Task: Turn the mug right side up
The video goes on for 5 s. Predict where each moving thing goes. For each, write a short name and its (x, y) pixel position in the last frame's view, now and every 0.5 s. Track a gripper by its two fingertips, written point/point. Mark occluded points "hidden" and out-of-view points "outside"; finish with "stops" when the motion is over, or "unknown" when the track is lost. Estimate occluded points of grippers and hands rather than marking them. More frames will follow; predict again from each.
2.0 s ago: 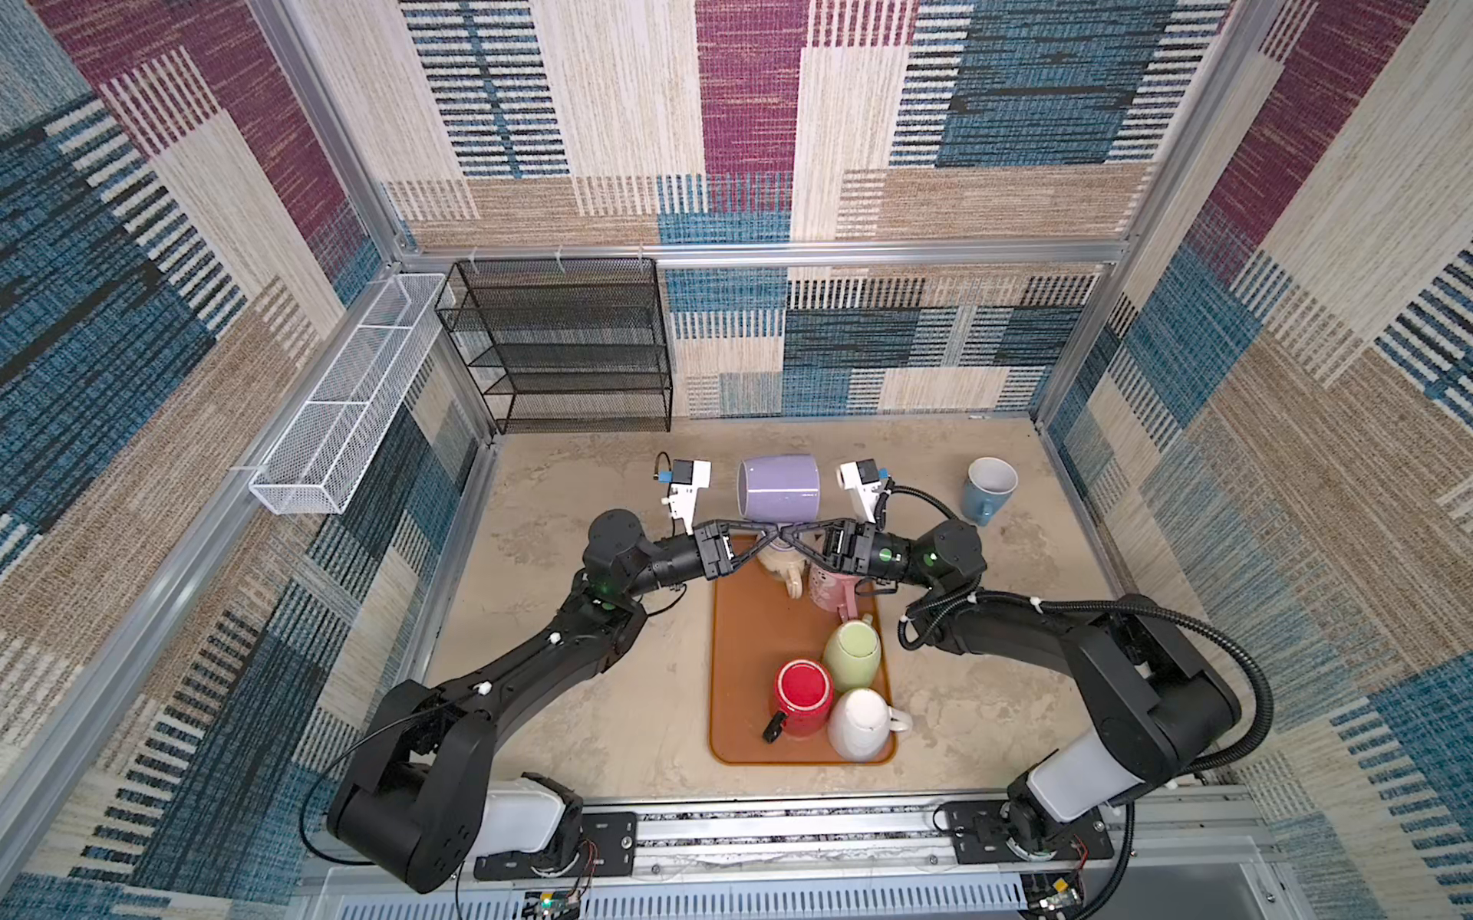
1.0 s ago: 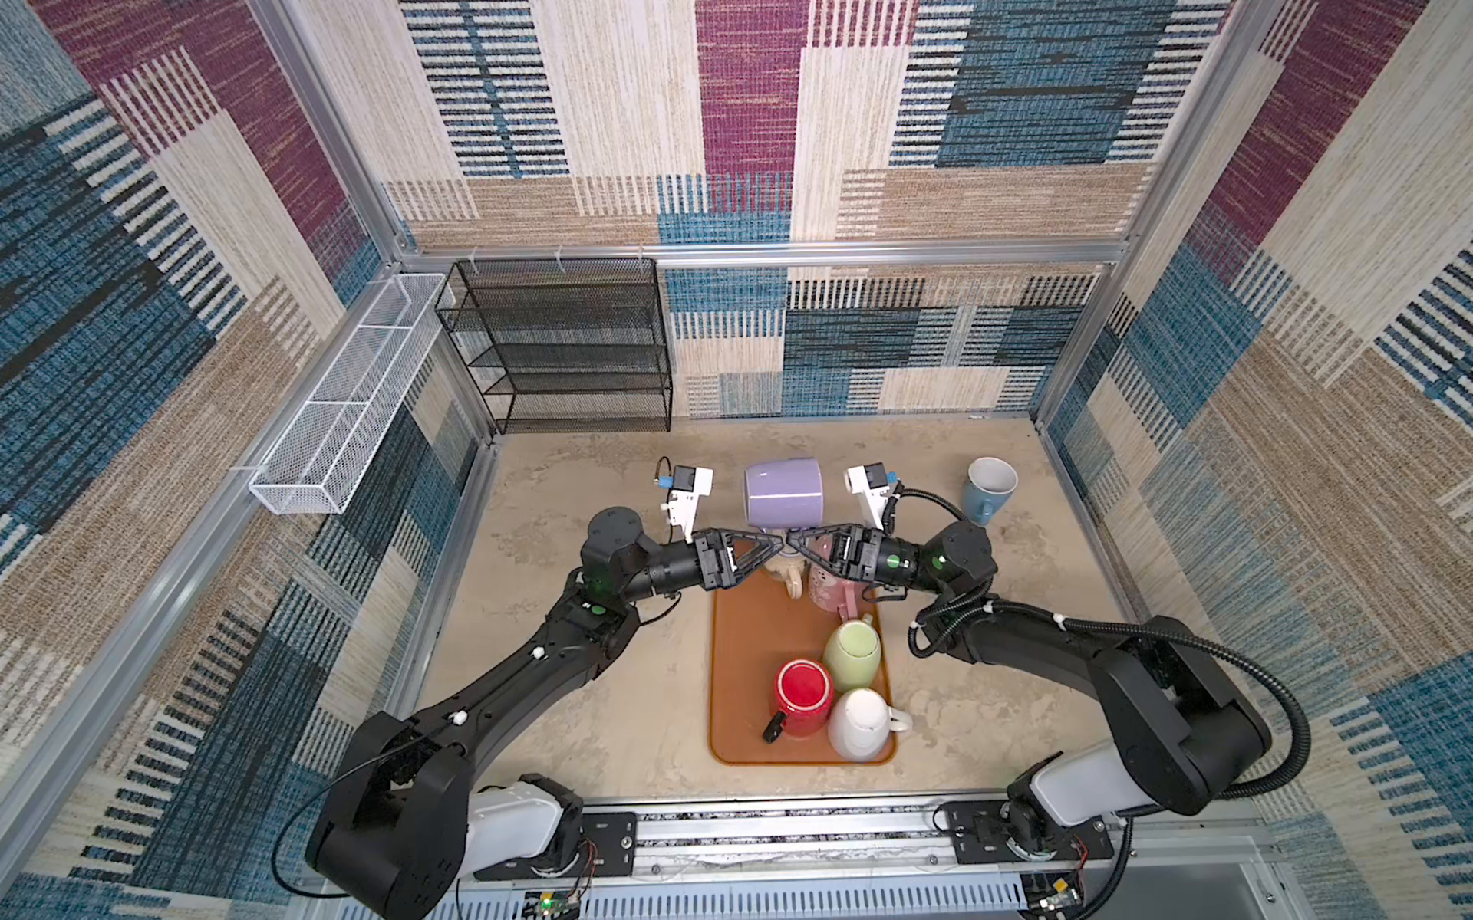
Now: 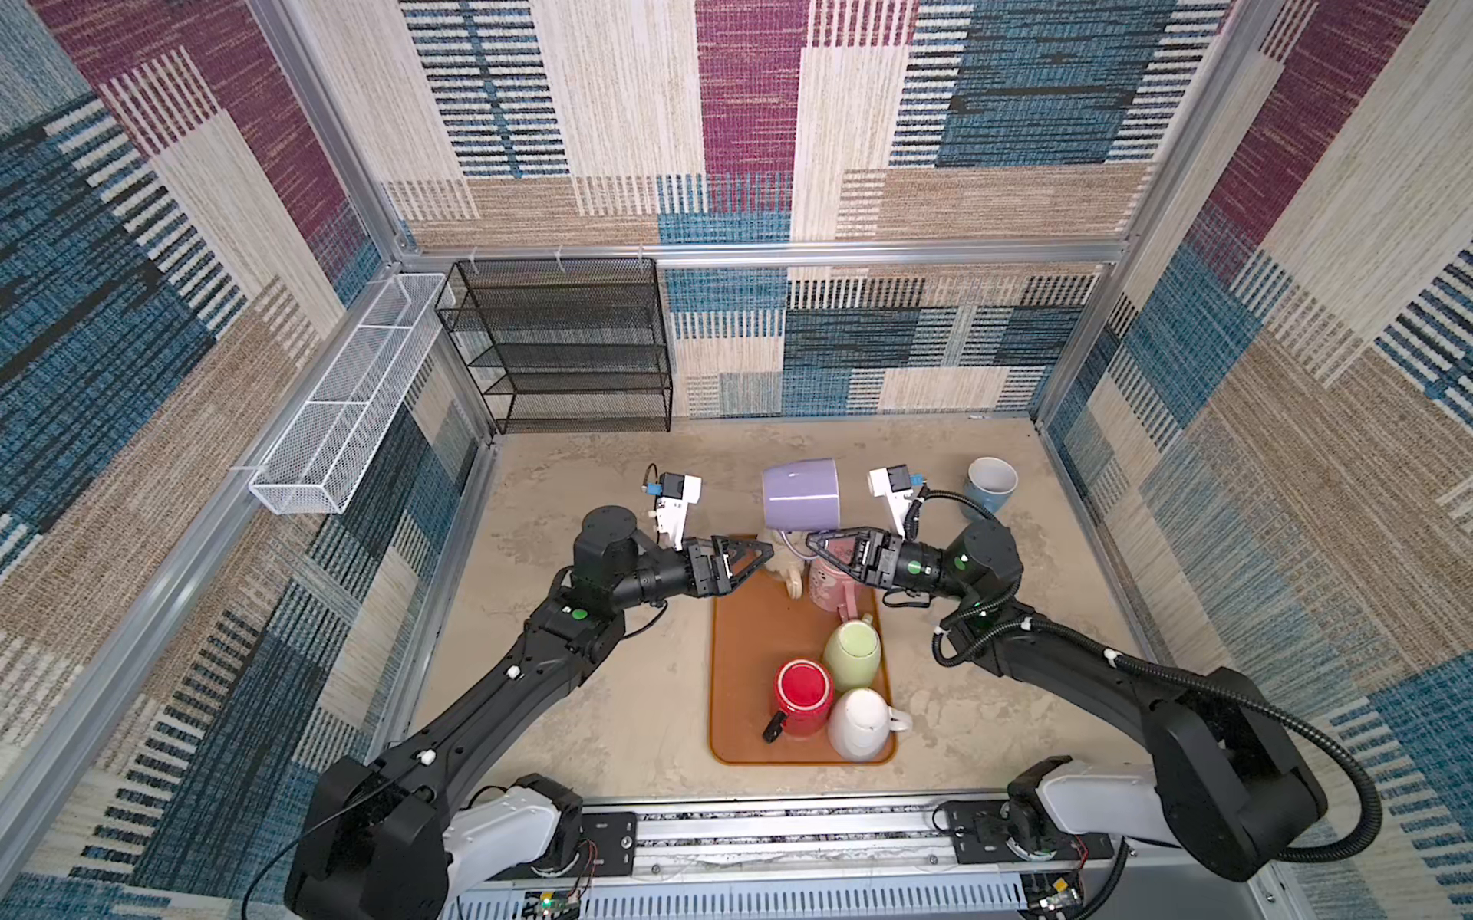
purple mug: (801, 497) (826, 476) (856, 469) (883, 469) (905, 473) (918, 480) (930, 487) stops
robot's left gripper: (744, 550)/(771, 551) (724, 549)/(758, 551) (687, 561)/(736, 564) (666, 578)/(720, 587) (663, 588)/(717, 599) (663, 589)/(717, 601) (666, 591)/(718, 602) (667, 592)/(720, 603) (667, 592)/(720, 603) (668, 592)/(720, 604) (689, 601)/(733, 620)
robot's right gripper: (810, 538)/(809, 538) (833, 515)/(836, 514) (859, 505)/(865, 506) (882, 501)/(890, 502) (904, 497)/(913, 498) (925, 507)/(933, 507) (932, 511)/(941, 512) (937, 515)/(946, 516) (937, 513)/(946, 514) (933, 511)/(955, 514) (924, 499)/(951, 503)

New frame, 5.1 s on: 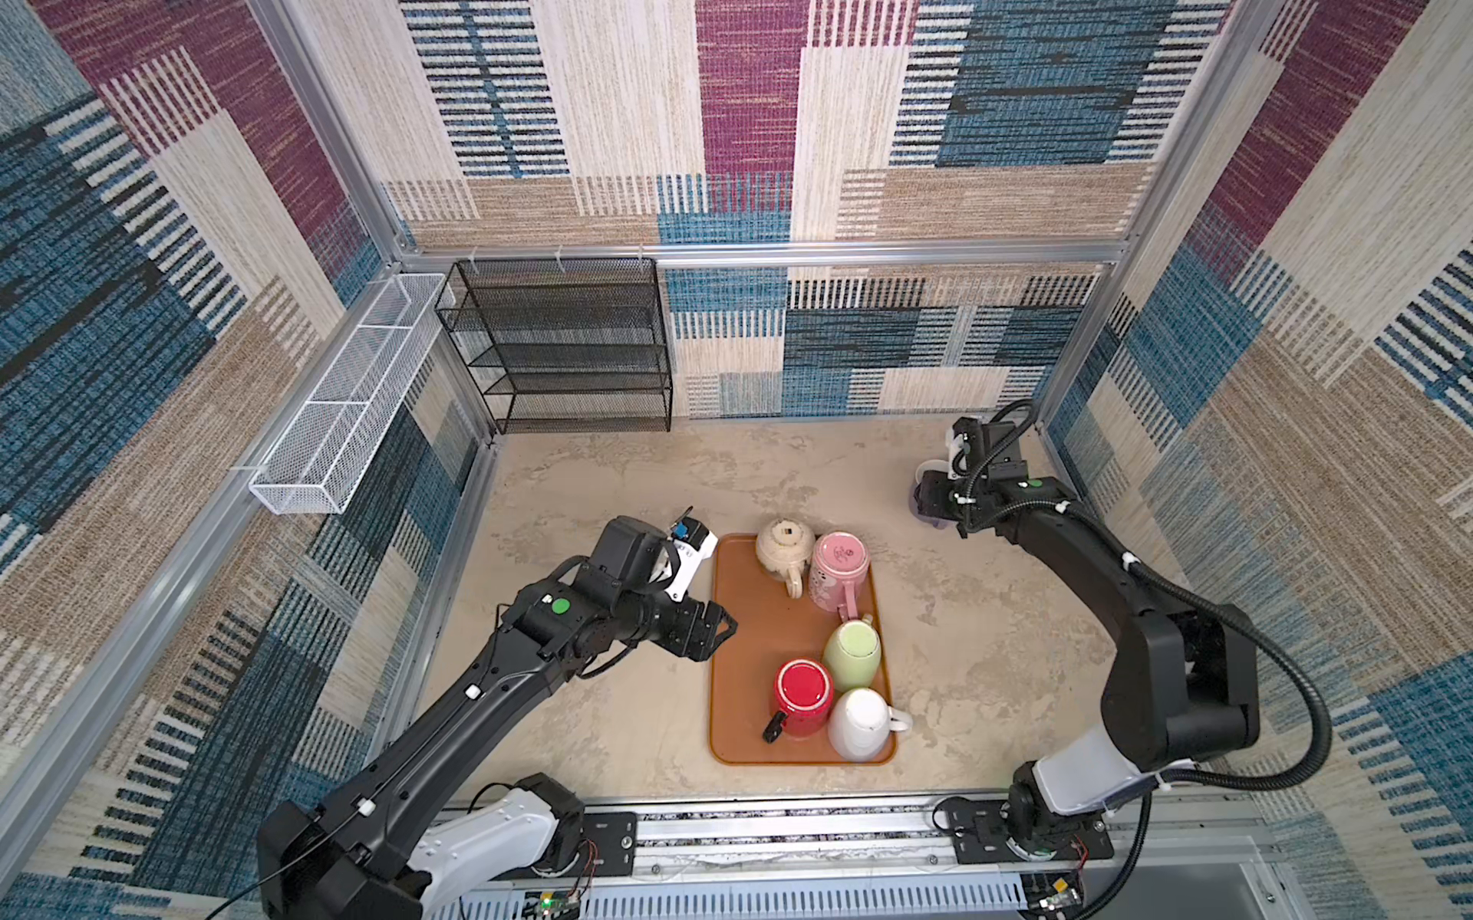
red mug: (801, 697) (801, 697) (801, 697) (801, 697) (801, 697) (801, 696) (800, 694) (799, 692) (796, 675) (783, 646) (767, 605)
robot's left gripper: (694, 608)/(735, 628) (721, 653)/(747, 675) (729, 695)/(746, 711) (748, 708)/(772, 733) (769, 703)/(791, 726) (770, 707)/(787, 725) (774, 711)/(784, 722) (775, 713)/(782, 720) (774, 702)/(781, 709) (763, 676)/(770, 682) (747, 637)/(755, 641)
robot's right gripper: (916, 493)/(944, 498) (878, 492)/(904, 494) (875, 497)/(900, 497) (877, 500)/(902, 501) (880, 503)/(905, 503) (882, 508)/(907, 508) (882, 510)/(907, 510) (881, 511)/(906, 511) (882, 511)/(907, 511) (882, 520)/(906, 520) (877, 538)/(899, 535)

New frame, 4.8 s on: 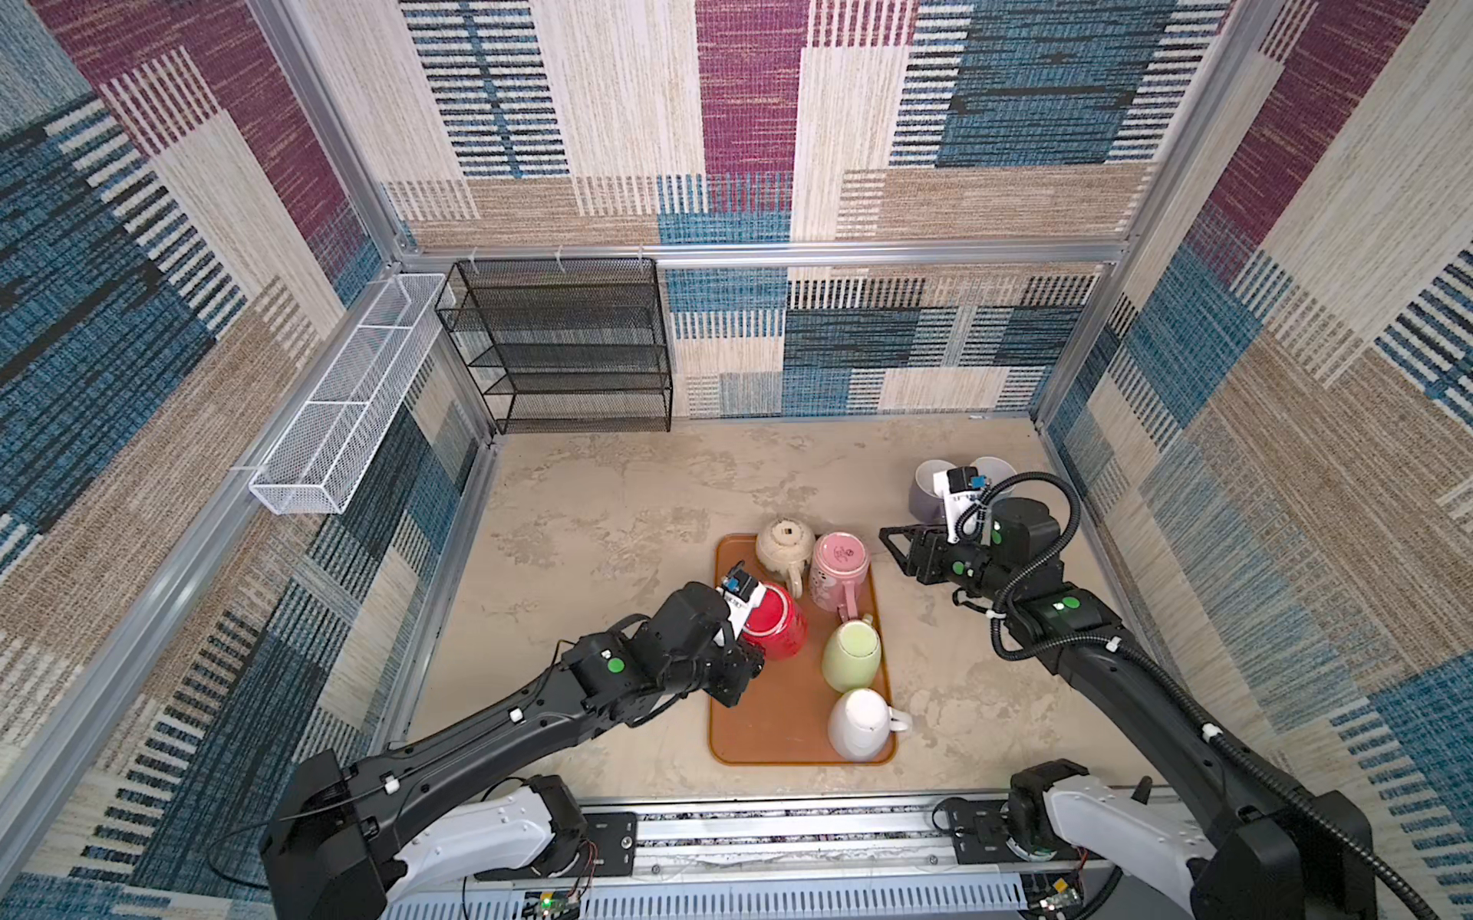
red mug: (771, 621) (760, 582) (745, 541) (750, 521) (754, 504) (755, 491) (757, 486) (753, 478) (750, 480) (750, 489) (759, 500)
robot's left gripper: (752, 653)/(759, 658) (747, 617)/(753, 619) (739, 574)/(744, 574) (747, 553)/(751, 552) (750, 540)/(753, 539) (753, 524)/(756, 524) (757, 520)/(759, 519) (757, 515)/(759, 515) (756, 518)/(757, 519) (755, 526)/(757, 526) (761, 547)/(769, 548)
robot's right gripper: (880, 533)/(904, 531) (868, 548)/(887, 545) (859, 563)/(871, 557) (846, 565)/(853, 561) (813, 569)/(812, 568) (798, 547)/(790, 547) (777, 528)/(769, 531) (766, 517)/(761, 519) (761, 514)/(758, 516) (761, 521)/(759, 522) (772, 536)/(771, 537)

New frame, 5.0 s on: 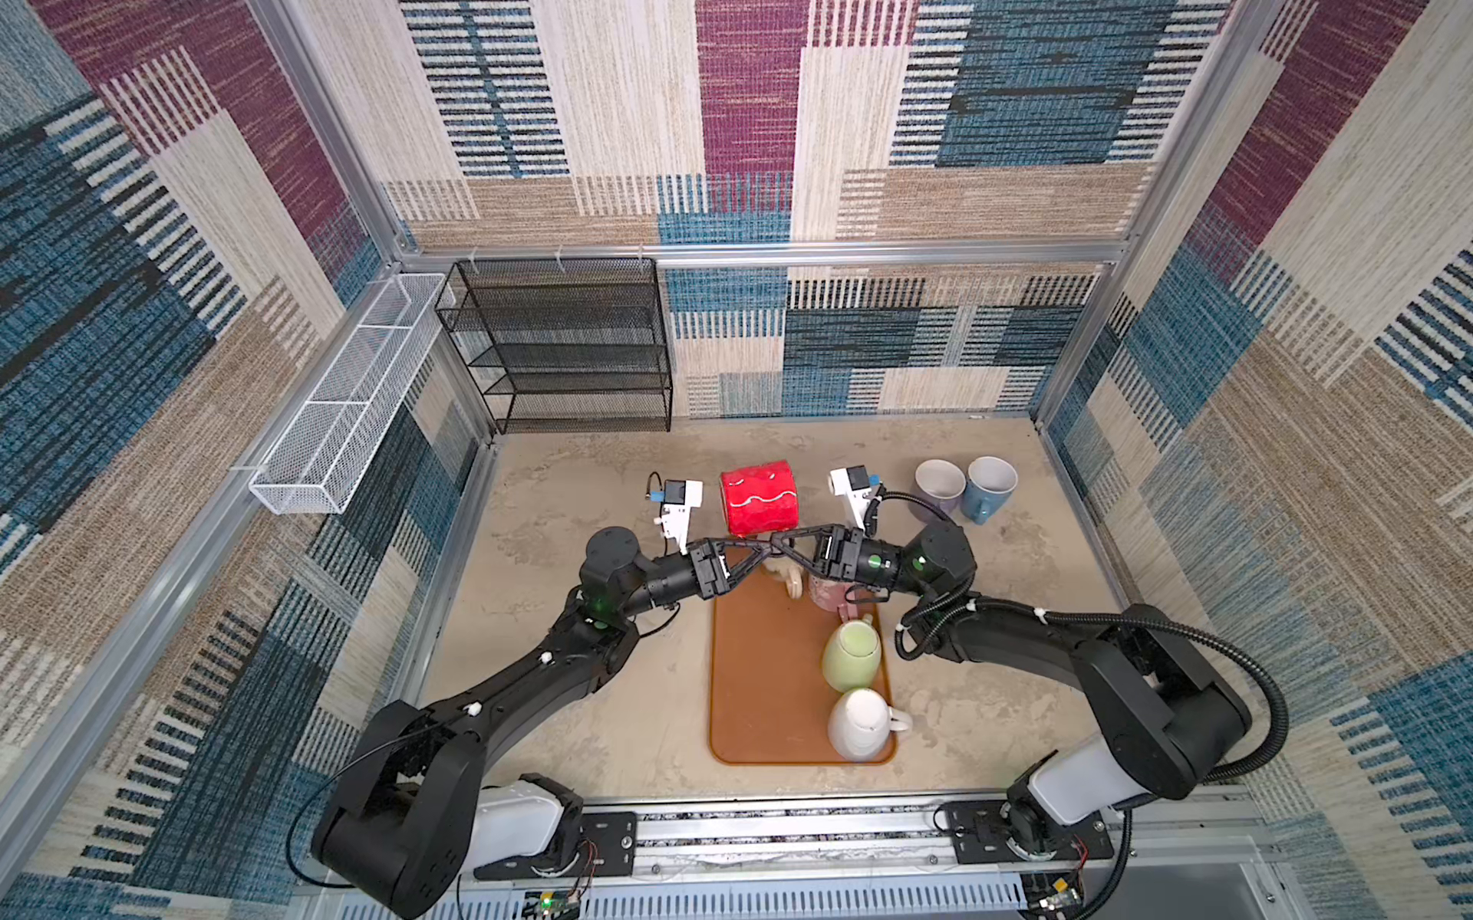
red mug: (759, 501) (770, 503) (789, 497) (822, 492) (852, 490) (868, 479) (880, 469) (887, 476) (889, 484) stops
robot's left gripper: (762, 548)/(770, 549) (760, 559)/(773, 560) (746, 560)/(770, 563) (737, 559)/(767, 562) (725, 555)/(760, 561) (701, 568)/(742, 578) (682, 589)/(726, 604) stops
robot's right gripper: (773, 537)/(772, 537) (783, 543)/(782, 544) (800, 534)/(800, 534) (832, 533)/(833, 532) (860, 529)/(863, 530) (876, 508)/(881, 509) (884, 497)/(891, 499) (892, 502)/(899, 503) (896, 509)/(904, 510) stops

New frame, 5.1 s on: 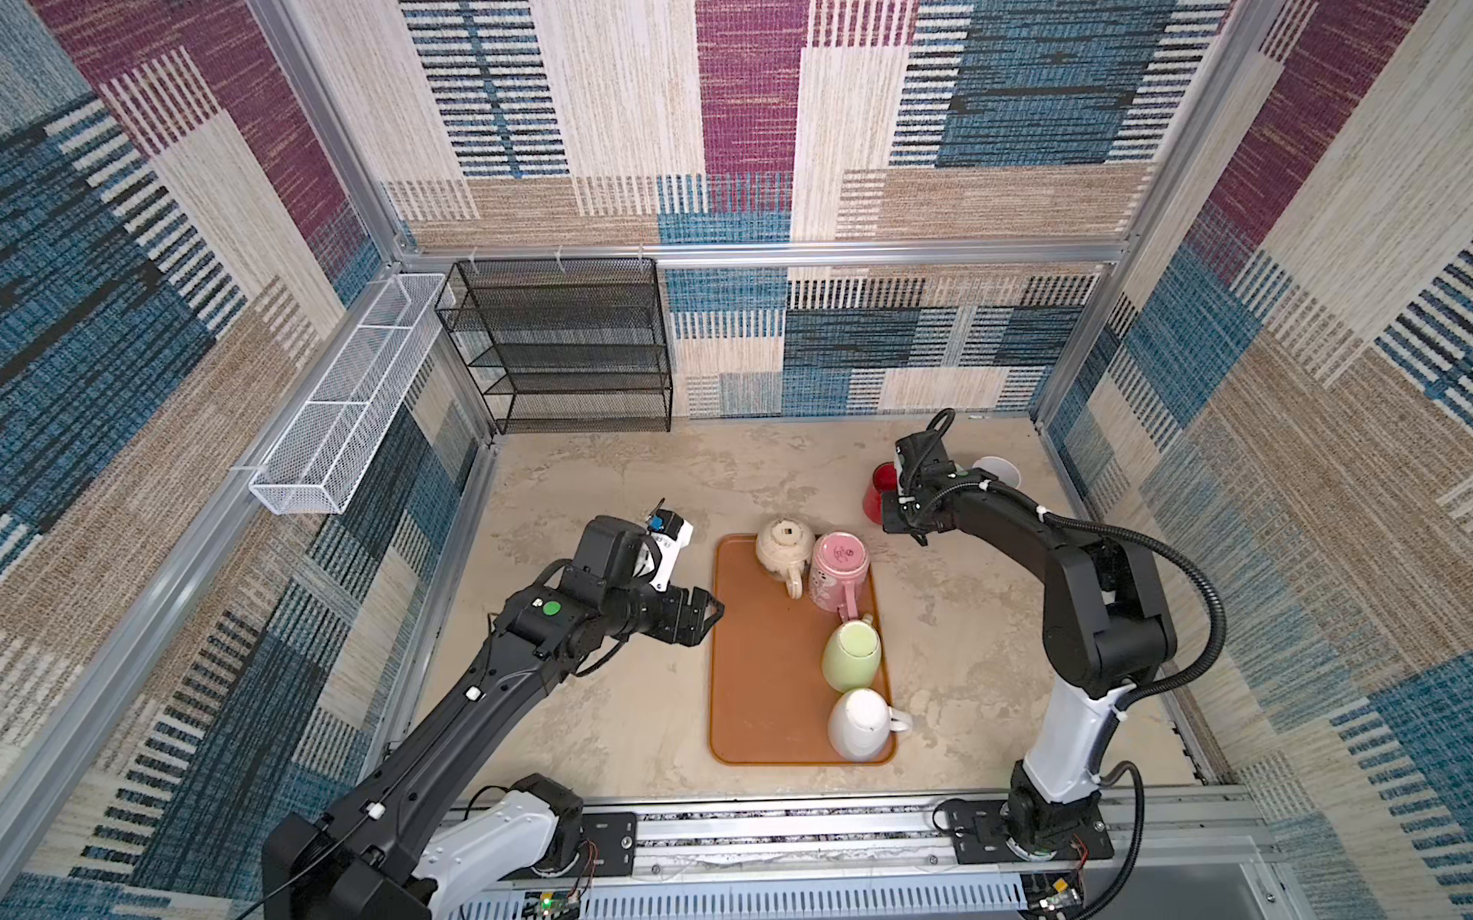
robot's left gripper: (678, 597)/(723, 611) (678, 599)/(722, 612) (681, 595)/(724, 608) (684, 595)/(726, 608) (689, 609)/(728, 620) (689, 613)/(728, 624) (710, 610)/(746, 621) (752, 596)/(789, 606) (764, 581)/(801, 589) (762, 574)/(799, 583) (750, 578)/(777, 585)
robot's right gripper: (895, 517)/(903, 517) (889, 515)/(908, 514) (882, 504)/(905, 502) (880, 528)/(894, 526) (864, 577)/(882, 574) (848, 587)/(866, 584) (842, 579)/(860, 576) (848, 556)/(874, 551) (856, 561)/(887, 555) stops

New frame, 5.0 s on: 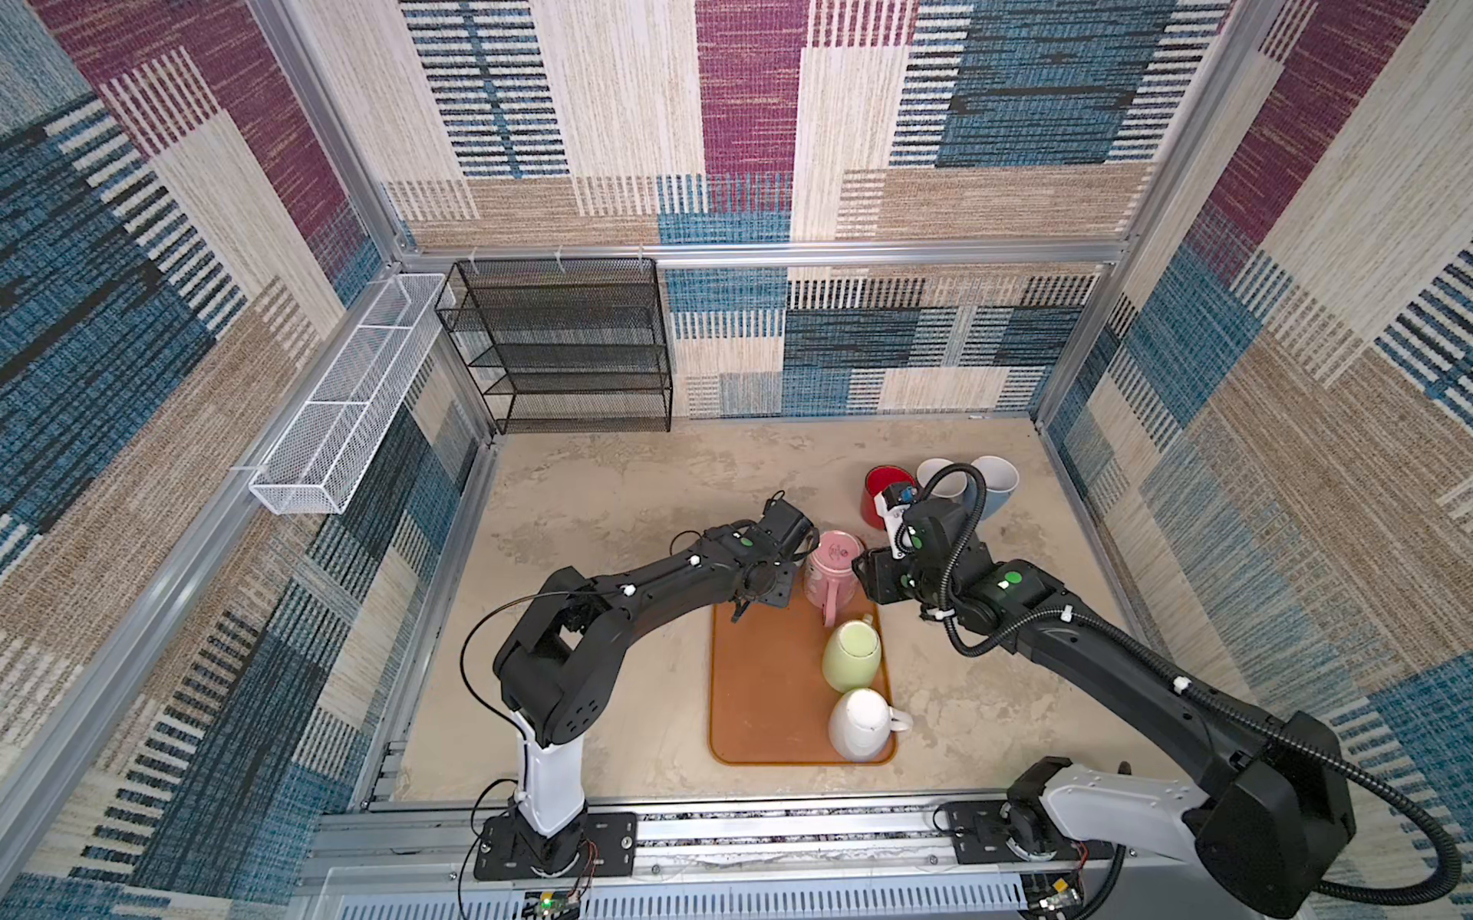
round beige mug: (778, 550) (778, 550) (778, 550) (779, 552) (776, 556) (766, 550) (755, 532) (734, 508) (725, 478) (725, 451) (725, 439)
robot's left gripper: (750, 578)/(777, 585) (754, 579)/(773, 584) (759, 578)/(770, 581) (761, 580)/(771, 583) (760, 584)/(770, 587) (746, 581)/(756, 581) (735, 567)/(745, 565) (719, 536)/(726, 532) (713, 511)/(719, 507) (713, 486)/(719, 482) (714, 472)/(720, 468)
robot's right gripper: (854, 564)/(885, 559) (851, 561)/(881, 556) (850, 562)/(879, 556) (850, 562)/(879, 556) (845, 564)/(873, 558) (835, 564)/(862, 558) (816, 565)/(839, 558) (794, 574)/(811, 571) (772, 550)/(783, 553) (757, 510)/(759, 516) (743, 487)/(743, 495)

